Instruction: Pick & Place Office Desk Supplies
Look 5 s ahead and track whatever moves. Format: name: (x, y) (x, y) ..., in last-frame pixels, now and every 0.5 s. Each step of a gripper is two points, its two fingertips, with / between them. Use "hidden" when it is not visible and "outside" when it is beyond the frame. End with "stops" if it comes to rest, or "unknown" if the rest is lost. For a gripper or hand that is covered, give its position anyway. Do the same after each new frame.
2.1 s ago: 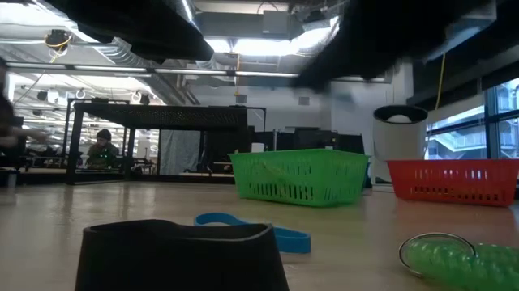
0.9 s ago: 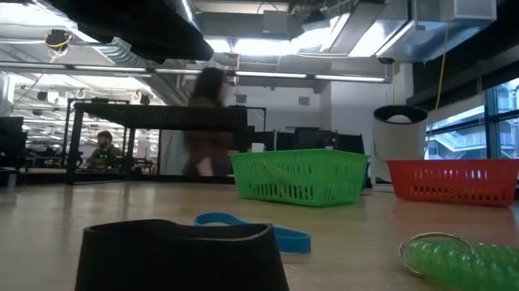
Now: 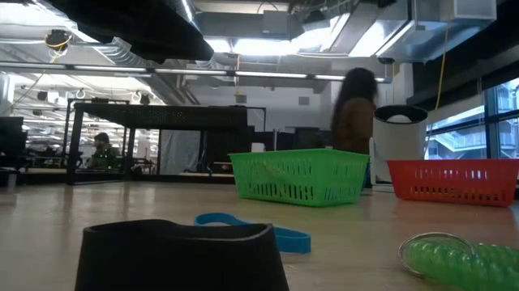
light blue silicone wristband: hidden (300, 81) (300, 129) (303, 144) hidden hidden hidden hidden hidden hidden hidden
robot's left gripper: (213, 57)/(203, 47) (213, 57)/(203, 48) (213, 55)/(203, 45) (213, 55)/(203, 45) (213, 55)/(203, 45) (213, 55)/(203, 45) (213, 55)/(203, 45) (213, 55)/(203, 45) (230, 23)/(222, 6) (234, 78)/(228, 67) (233, 165)/(217, 169)
robot's right gripper: outside (296, 79)/(297, 80) (296, 128)/(297, 128) (298, 143)/(299, 143) (297, 158)/(301, 159) (290, 147)/(306, 152) (268, 31)/(275, 64) outside/(294, 30) outside/(290, 32) outside/(290, 32) (292, 7)/(295, 40)

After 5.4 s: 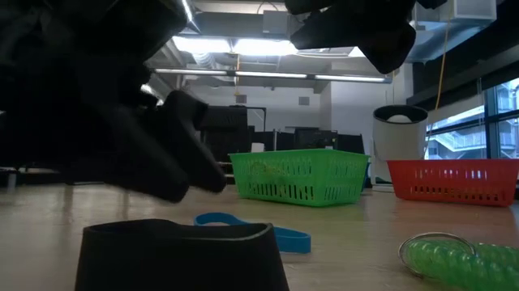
light blue silicone wristband: (253, 233) (253, 233) (256, 234) (229, 230) (212, 228) hidden hidden hidden hidden hidden hidden
robot's left gripper: (225, 189)/(191, 198) (233, 204)/(197, 221) (241, 221)/(207, 240) (200, 252)/(184, 259) (184, 127)/(184, 127) outside outside outside outside outside outside
robot's right gripper: (292, 8)/(296, 41) (291, 9)/(295, 41) (291, 10)/(295, 42) (291, 10)/(295, 41) (290, 2)/(293, 37) outside outside outside outside outside outside

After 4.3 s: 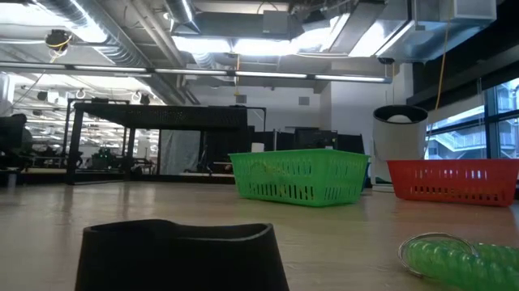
robot's left gripper: outside outside outside outside outside outside outside outside (57, 45)/(37, 1) outside outside
robot's right gripper: outside outside outside (284, 129)/(284, 129) (298, 145)/(298, 145) (297, 146)/(301, 148) (293, 145)/(304, 149) (288, 138)/(300, 138) (287, 137)/(296, 133) (279, 130)/(292, 130) (278, 130)/(291, 130)

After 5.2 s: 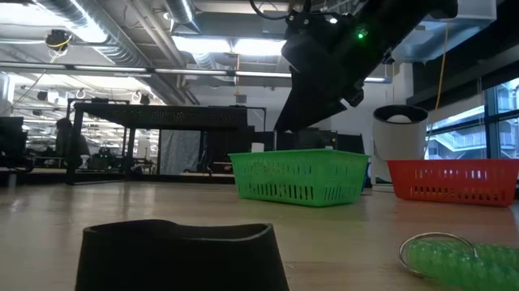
blue coil wristband: hidden hidden hidden hidden (217, 19) (228, 15) (235, 14) (243, 19) (251, 29) (259, 39) (312, 105)
robot's left gripper: outside outside outside (164, 14)/(164, 14) (211, 17)/(211, 16) (231, 26)/(231, 25) (236, 20)/(236, 18) (236, 20)/(236, 18) (236, 16)/(237, 14) (233, 16)/(234, 2) (233, 19)/outside
robot's right gripper: (279, 130)/(291, 130) (278, 130)/(291, 129) (261, 114)/(274, 119) (242, 41)/(252, 57) outside/(238, 19) (236, 14)/(247, 24) (232, 11)/(246, 22) (221, 13)/(233, 27) (227, 23)/(229, 26) (257, 45)/(258, 46) (312, 106)/(313, 106)

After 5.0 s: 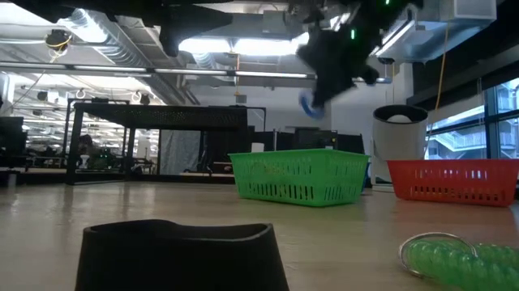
blue coil wristband: (312, 105) (318, 157) hidden hidden hidden hidden hidden hidden hidden hidden hidden
dark blue band: hidden hidden hidden hidden hidden hidden hidden hidden hidden (128, 47) (218, 11)
robot's left gripper: (233, 19)/outside (233, 20)/(234, 1) (233, 20)/(234, 1) (218, 54)/(213, 36) outside outside outside outside outside outside (228, 16)/(229, 15)
robot's right gripper: (312, 106)/(313, 106) (322, 161)/(324, 160) (320, 166)/(329, 164) (320, 108)/(331, 113) (338, 71)/(345, 76) (342, 77)/(350, 82) (341, 77)/(350, 83) (340, 74)/(349, 82) (339, 74)/(348, 81) (333, 67)/(343, 75) (284, 41)/(295, 51)

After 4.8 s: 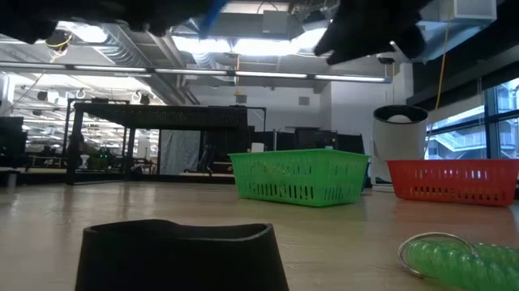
dark blue band: (214, 10) (225, 12) (230, 13) (229, 13) (244, 17) (271, 23) (301, 97) (326, 157) hidden hidden hidden
robot's left gripper: (218, 4)/(218, 3) (228, 14)/(229, 13) (230, 6)/(230, 5) (230, 6)/(230, 5) (230, 1)/outside (229, 15)/outside (228, 17)/(231, 1) (228, 18)/(231, 1) (228, 18)/(231, 1) (228, 23)/(231, 8) (195, 47)/(167, 18)
robot's right gripper: (318, 54)/(329, 63) (240, 33)/(251, 47) outside/(234, 16) (221, 3)/(232, 19) (226, 12)/(228, 15) (269, 29)/(270, 29) (314, 99)/(315, 99) (330, 158)/(332, 158) (323, 159)/(336, 159) (314, 132)/(332, 138) (318, 48)/(324, 71)

